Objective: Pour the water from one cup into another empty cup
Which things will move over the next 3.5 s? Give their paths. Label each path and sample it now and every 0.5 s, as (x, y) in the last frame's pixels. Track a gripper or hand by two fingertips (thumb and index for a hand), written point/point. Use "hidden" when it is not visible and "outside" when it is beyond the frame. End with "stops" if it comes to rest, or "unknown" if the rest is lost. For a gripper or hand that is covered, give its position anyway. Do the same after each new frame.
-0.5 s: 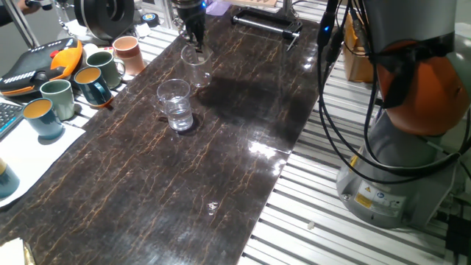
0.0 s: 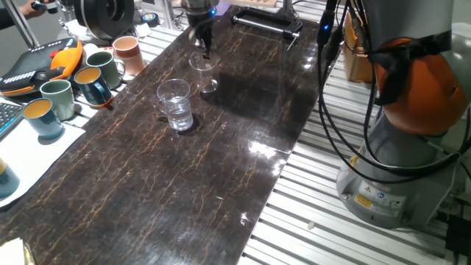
empty clear glass cup: (205, 71) (207, 74) (209, 77) stops
human hand: (43, 7)/(46, 2) (45, 9)/(50, 3) (47, 10)/(53, 4) (48, 10)/(54, 5) (42, 6)/(47, 3) (36, 3)/(39, 1) (31, 2)/(34, 1) outside
gripper: (207, 57)/(207, 56) (210, 62)/(210, 62) (211, 66)/(211, 65) (211, 66)/(212, 65) (210, 63)/(212, 58) (202, 52)/(204, 48) (193, 43)/(193, 43) (183, 41)/(183, 41)

